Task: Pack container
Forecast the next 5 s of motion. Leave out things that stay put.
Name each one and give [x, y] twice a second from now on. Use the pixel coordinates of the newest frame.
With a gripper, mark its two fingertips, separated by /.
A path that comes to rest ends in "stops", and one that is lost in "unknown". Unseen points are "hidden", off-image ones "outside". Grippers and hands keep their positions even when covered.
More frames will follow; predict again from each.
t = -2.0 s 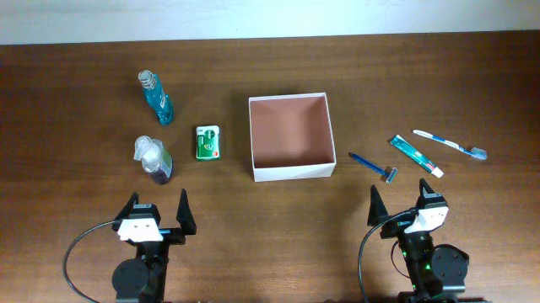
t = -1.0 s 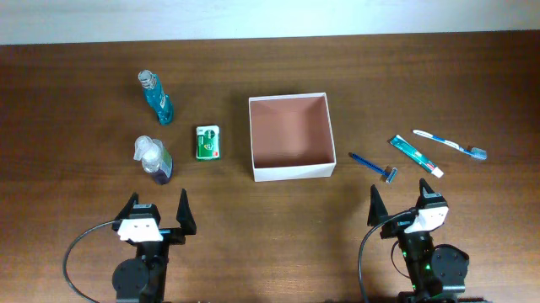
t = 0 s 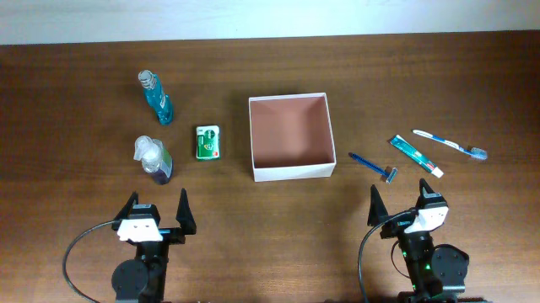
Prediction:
robot's left gripper: [138, 193]/[182, 191] [137, 189]/[182, 188] [106, 159]/[163, 160] [145, 82]/[193, 96] [133, 71]/[179, 76] [121, 93]/[161, 88] [123, 82]/[163, 78] [133, 75]/[173, 73] [140, 87]/[178, 85] [135, 89]/[168, 86] [142, 90]/[161, 89]

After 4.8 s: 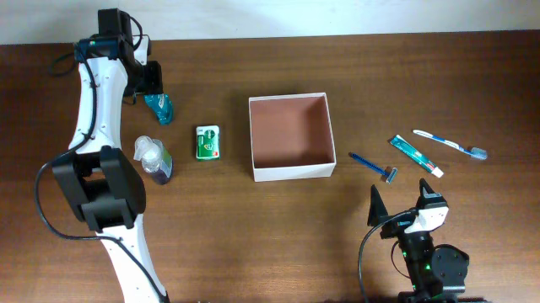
teal mouthwash bottle: [157, 99] [158, 100] [162, 92] [200, 67] [250, 79] [260, 96] [260, 108] [258, 116] [262, 113] [262, 113] [258, 115]
robot's left gripper: [141, 89]/[161, 88] [146, 92]/[158, 91] [151, 84]/[164, 82] [169, 39]/[184, 40] [245, 71]/[260, 75] [254, 93]/[269, 94] [252, 104]/[267, 104] [248, 102]/[262, 102] [255, 99]/[269, 100] [253, 100]/[267, 101] [253, 105]/[267, 106]

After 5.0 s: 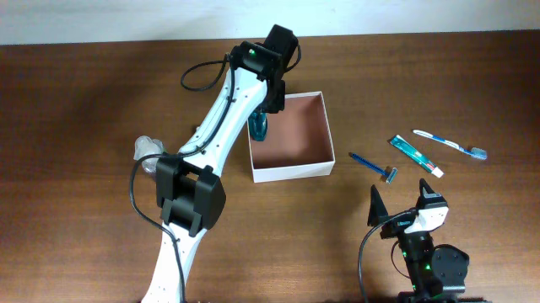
robot's left gripper: [253, 105]/[267, 106] [249, 105]/[271, 106] [237, 97]/[264, 97] [222, 60]/[255, 59] [174, 49]/[224, 47] [103, 129]/[159, 119] [111, 143]/[160, 133] [129, 139]/[172, 134] [129, 152]/[171, 147] [132, 156]/[171, 150] [138, 155]/[168, 150]

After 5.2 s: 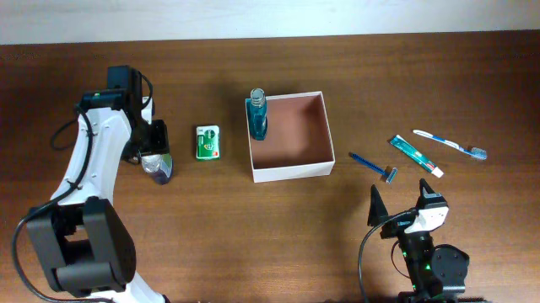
clear pump bottle with purple liquid: [154, 160] [155, 161] [156, 162] [156, 162] [156, 162] [156, 162] [154, 151] [161, 104] [211, 79] [246, 66] [283, 79]
robot's left gripper: [141, 154]/[165, 151] [146, 155]/[164, 152] [142, 159]/[168, 155] [142, 160]/[166, 156] [144, 161]/[164, 158] [146, 161]/[163, 158] [144, 147]/[161, 144] [147, 101]/[165, 98] [194, 68]/[213, 69] [229, 53]/[249, 56] [268, 62]/[287, 68]

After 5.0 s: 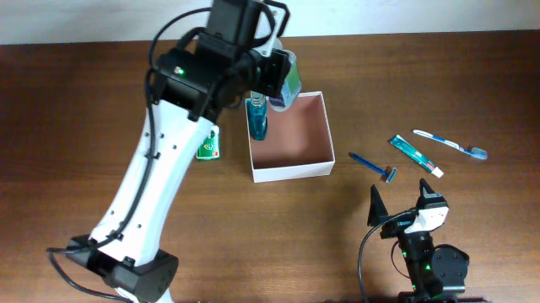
clear pump bottle with purple liquid: [283, 79] [293, 95] [288, 98] [285, 113] [282, 113] [280, 119] stops
robot's left gripper: [268, 62]/[287, 68] [281, 77]/[300, 79] [276, 81]/[294, 81] [275, 96]/[292, 97] [273, 98]/[290, 98] [275, 106]/[291, 107] [271, 105]/[296, 106] [279, 73]/[306, 75] [224, 59]/[273, 63] [192, 71]/[240, 72] [180, 114]/[222, 113]

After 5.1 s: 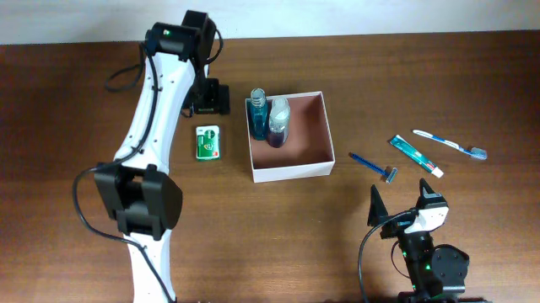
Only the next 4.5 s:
green soap box: [208, 142] [208, 142] [208, 142] [208, 142] [208, 142] [209, 143] [209, 143] [207, 122] [221, 76] hidden
robot's left gripper: [179, 116]/[220, 115] [189, 145]/[227, 143] [191, 139]/[227, 135] [192, 144]/[227, 140] [192, 144]/[228, 140] [194, 146]/[227, 142] [203, 145]/[220, 143] [201, 137]/[219, 135] [193, 54]/[215, 51] [292, 62]/[316, 67]

